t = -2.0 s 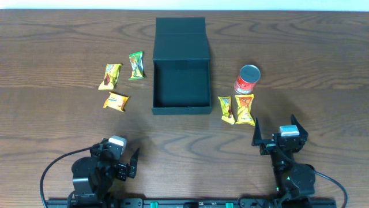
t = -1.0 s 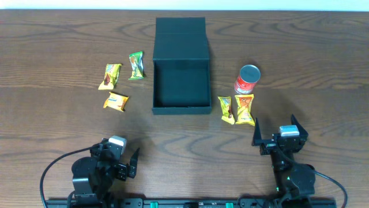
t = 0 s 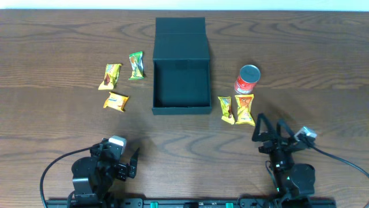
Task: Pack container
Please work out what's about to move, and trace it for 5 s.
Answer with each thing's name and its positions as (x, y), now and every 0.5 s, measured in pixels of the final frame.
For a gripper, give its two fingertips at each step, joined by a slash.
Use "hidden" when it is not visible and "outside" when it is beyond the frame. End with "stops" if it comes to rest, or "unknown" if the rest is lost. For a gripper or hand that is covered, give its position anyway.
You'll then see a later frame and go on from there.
red can: (247, 79) (247, 79) (247, 79) (247, 79) (247, 79) (247, 79) (247, 80) (239, 73) (221, 55) (203, 38) (190, 48)
robot's right gripper: (262, 114)/(278, 120) (282, 110)/(284, 120) (315, 75)/(331, 96) (275, 35)/(304, 44) (236, 63)/(262, 63) (233, 76)/(259, 76) (236, 79)/(260, 79) (240, 79)/(258, 79) (239, 76)/(258, 76) (221, 27)/(239, 28) (195, 48)/(203, 46)

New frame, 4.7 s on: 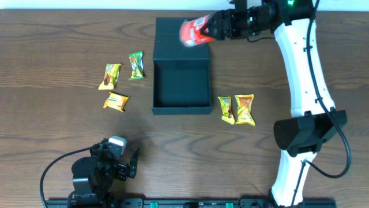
red can: (196, 31) (185, 59) (175, 87) (172, 84) (170, 92) (168, 96) (168, 96) (168, 96) (168, 96) (169, 96) (171, 97)
robot's right gripper: (201, 33)/(214, 33) (184, 62)/(191, 61) (183, 84)/(188, 87) (177, 81)/(186, 85) (173, 87)/(184, 93) (174, 89)/(187, 98) (188, 74)/(188, 74) (184, 91)/(184, 91) (179, 94)/(179, 94) (179, 96)/(179, 96) (187, 99)/(187, 99)

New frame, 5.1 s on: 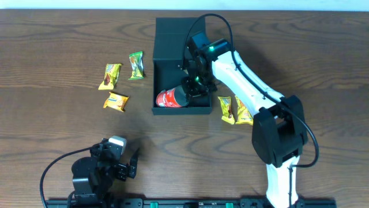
robot's left gripper: (112, 140)/(138, 149) (112, 140)/(138, 149) (112, 140)/(138, 149) (112, 140)/(138, 149) (112, 140)/(138, 149) (112, 140)/(138, 149) (112, 140)/(138, 149) (112, 137)/(139, 147) (137, 126)/(158, 149) (117, 110)/(142, 115) (99, 74)/(126, 78)
robot's right gripper: (189, 100)/(189, 100) (196, 102)/(196, 102) (199, 103)/(199, 103) (190, 104)/(190, 104) (186, 105)/(186, 105) (194, 85)/(194, 85) (263, 47)/(263, 47) (261, 109)/(261, 109) (255, 110)/(255, 110) (254, 104)/(254, 104) (253, 102)/(254, 102)

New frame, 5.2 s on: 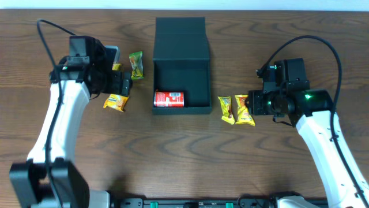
small yellow-orange packet: (116, 102) (116, 102) (116, 102) (116, 102) (115, 98) (112, 80) (160, 67) (197, 87) (195, 94) (196, 100) (196, 101)
robot's left gripper: (106, 80)/(131, 84) (101, 100)/(126, 104) (104, 95)/(127, 101) (106, 97)/(129, 104) (111, 99)/(125, 103) (108, 83)/(121, 86) (157, 58)/(169, 61) (191, 84)/(202, 86) (190, 92)/(201, 93) (189, 99)/(209, 100) (197, 85)/(214, 87)
robot's right gripper: (245, 102)/(261, 102) (242, 97)/(264, 95) (242, 95)/(263, 94) (242, 94)/(263, 93) (242, 93)/(263, 92) (244, 92)/(265, 91) (274, 79)/(297, 82) (301, 74)/(327, 80) stops

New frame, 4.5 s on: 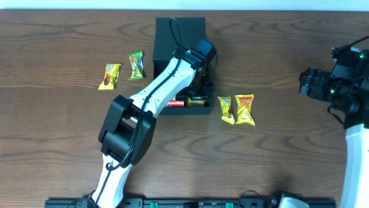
large yellow snack packet: (244, 110) (244, 110) (244, 110) (244, 110) (244, 110) (244, 110) (244, 108) (245, 102) (244, 83) (239, 70) (208, 61)
green snack packet: (136, 65) (136, 65) (136, 65) (136, 65) (136, 65) (136, 65) (136, 65) (136, 65) (136, 65) (136, 61) (133, 40)
robot's left gripper: (189, 99)/(209, 100) (197, 85)/(214, 87) (138, 35)/(148, 34) (118, 75)/(134, 72) (118, 77)/(136, 73) (118, 77)/(137, 73) (118, 75)/(137, 72) (120, 69)/(137, 66) (129, 68)/(141, 66) (135, 64)/(136, 64) (130, 43)/(131, 43)
robot's right gripper: (301, 75)/(327, 81) (301, 75)/(326, 81) (260, 79)/(277, 81) (239, 105)/(250, 106) (245, 102)/(256, 103) (244, 108)/(250, 108) (245, 111)/(245, 111) (246, 95)/(246, 95) (247, 87)/(247, 87) (240, 69)/(240, 69) (208, 64)/(208, 64)

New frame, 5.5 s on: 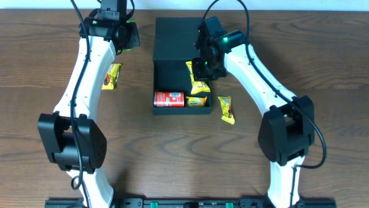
green snack packet: (127, 35) (127, 35) (128, 35) (137, 41) (159, 58) (181, 75) (184, 79) stops
robot's left gripper: (125, 38)/(125, 38) (125, 38)/(125, 38) (124, 38)/(125, 38) (143, 39)/(144, 39) (180, 70)/(181, 70) (184, 78)/(184, 78) (179, 77)/(185, 77) (172, 67)/(189, 67) (89, 77)/(109, 70) (94, 86)/(117, 80) (89, 81)/(113, 75)
robot's right gripper: (200, 77)/(200, 77) (199, 78)/(199, 78) (195, 82)/(206, 83) (215, 47)/(225, 47) (291, 40)/(302, 43) (292, 46)/(302, 48) (292, 45)/(302, 48) (280, 61)/(290, 64) (231, 102)/(239, 102) (225, 114)/(234, 114) (229, 113)/(229, 113)

